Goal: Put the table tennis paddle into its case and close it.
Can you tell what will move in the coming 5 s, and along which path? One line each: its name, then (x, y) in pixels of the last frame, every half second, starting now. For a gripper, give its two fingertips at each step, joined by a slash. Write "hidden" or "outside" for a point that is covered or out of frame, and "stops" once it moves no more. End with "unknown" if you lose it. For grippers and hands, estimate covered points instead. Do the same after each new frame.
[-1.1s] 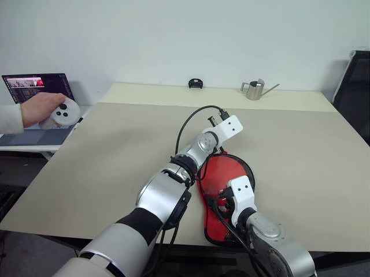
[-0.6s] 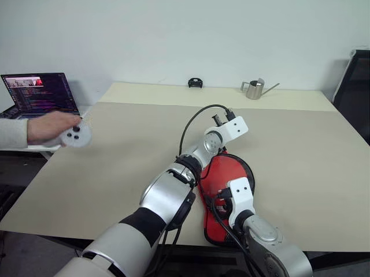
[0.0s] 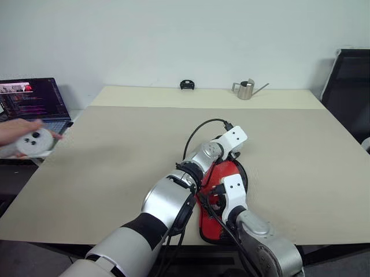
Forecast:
red table tennis paddle case: (220, 197) (220, 197) (223, 197) (225, 198) (225, 198) (225, 198) (224, 197) (224, 197) (225, 197) (228, 197) (229, 197)
white plush zipper charm: hidden (230, 146) (233, 145) (236, 145) (236, 145) (236, 145) (234, 144) (234, 144) (241, 146) (250, 148) (280, 163)
left gripper: (230, 148)/(237, 155) (198, 111)/(218, 120) (182, 133)/(194, 149) (213, 151)/(220, 177) (223, 163)/(228, 187) (226, 165)/(231, 188) (225, 165)/(231, 188) (224, 166)/(230, 189) (228, 165)/(233, 189) (234, 165)/(238, 188) (236, 166)/(239, 190)
right gripper: (217, 185)/(198, 194) (214, 177)/(195, 186) (233, 173)/(212, 184) (250, 167)/(238, 182) (265, 156)/(249, 168) (249, 138)/(233, 146) (236, 137)/(225, 144) (230, 140)/(223, 145) (235, 144)/(231, 148) (244, 146)/(241, 152) (275, 159)/(273, 165)

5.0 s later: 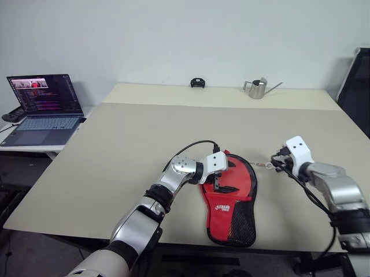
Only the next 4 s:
red table tennis paddle case: (229, 197) (229, 199) (234, 205) (234, 206) (234, 206) (234, 206) (233, 206) stops
white plush zipper charm: (283, 164) (283, 209) (282, 245) (276, 265) hidden hidden (253, 276) (251, 274) (252, 270)
left gripper: (236, 166)/(239, 190) (235, 168)/(239, 191) (239, 172)/(241, 197) (239, 174)/(241, 199) (239, 175)/(242, 199) (239, 175)/(242, 199) (237, 176)/(240, 200) (223, 174)/(227, 198) (194, 164)/(202, 185)
right gripper: (277, 160)/(275, 166) (276, 208)/(272, 214) (276, 245)/(273, 253) (272, 266)/(269, 275) outside outside (253, 239)/(254, 257) (265, 169)/(258, 194) (260, 152)/(250, 170)

